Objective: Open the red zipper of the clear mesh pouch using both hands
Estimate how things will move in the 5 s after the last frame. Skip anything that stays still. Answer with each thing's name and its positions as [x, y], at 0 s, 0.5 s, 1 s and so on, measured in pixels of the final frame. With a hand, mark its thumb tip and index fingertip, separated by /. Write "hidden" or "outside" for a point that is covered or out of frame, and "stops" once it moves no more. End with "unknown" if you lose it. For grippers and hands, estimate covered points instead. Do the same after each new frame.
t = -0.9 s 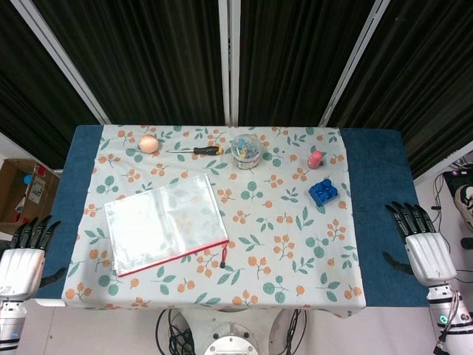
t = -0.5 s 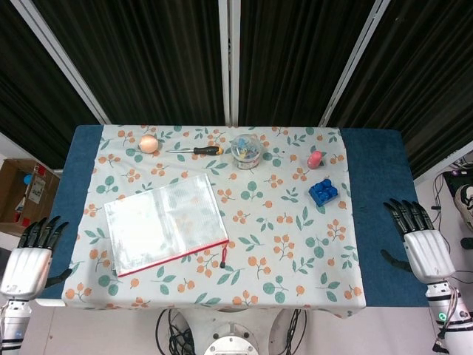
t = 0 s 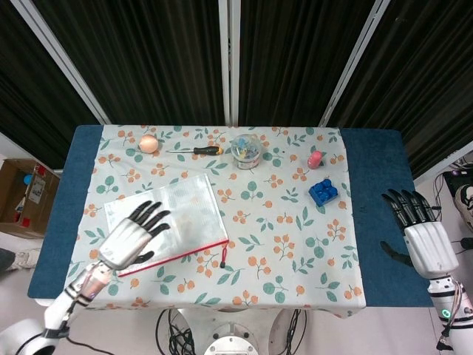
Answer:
clear mesh pouch with red zipper: [164, 223] [164, 223] [164, 223] [164, 223] [162, 222] [155, 221] [151, 222] [150, 222] [148, 222] [152, 221] [169, 214]
left robot hand: [153, 253]/[169, 226] [219, 254]/[238, 240] [221, 254]/[236, 244] [223, 251]/[234, 244] [217, 240]/[223, 230] [199, 236]/[200, 229] [187, 238]/[188, 232] [183, 238]/[183, 231] [175, 237]/[175, 231] [169, 238]/[170, 232] [161, 239]/[162, 233]
right robot hand: [381, 242]/[382, 195] [387, 246]/[390, 198] [390, 248]/[395, 199] [390, 247]/[395, 199] [360, 238]/[356, 191] [286, 225]/[266, 193] [225, 226]/[203, 206] [200, 231]/[183, 217] [189, 228]/[180, 221] [186, 219]/[182, 216] [199, 207]/[194, 204]

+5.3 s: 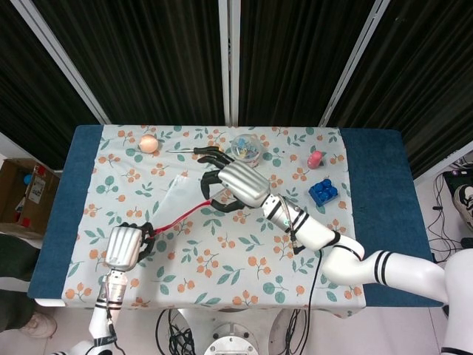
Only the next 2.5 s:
clear mesh pouch with red zipper: [184, 207] [198, 200] [200, 199] [210, 214] [219, 220] [220, 221]
left robot hand: [153, 238]/[153, 233] [134, 234]/[133, 230] [127, 231]/[126, 227] [120, 233]/[111, 193] [86, 239]/[74, 195] [58, 248]/[46, 206]
right robot hand: [211, 202]/[207, 199] [225, 195]/[221, 192] [231, 193]/[226, 189] [246, 229]/[231, 214] [294, 242]/[275, 204] [333, 226]/[328, 183]

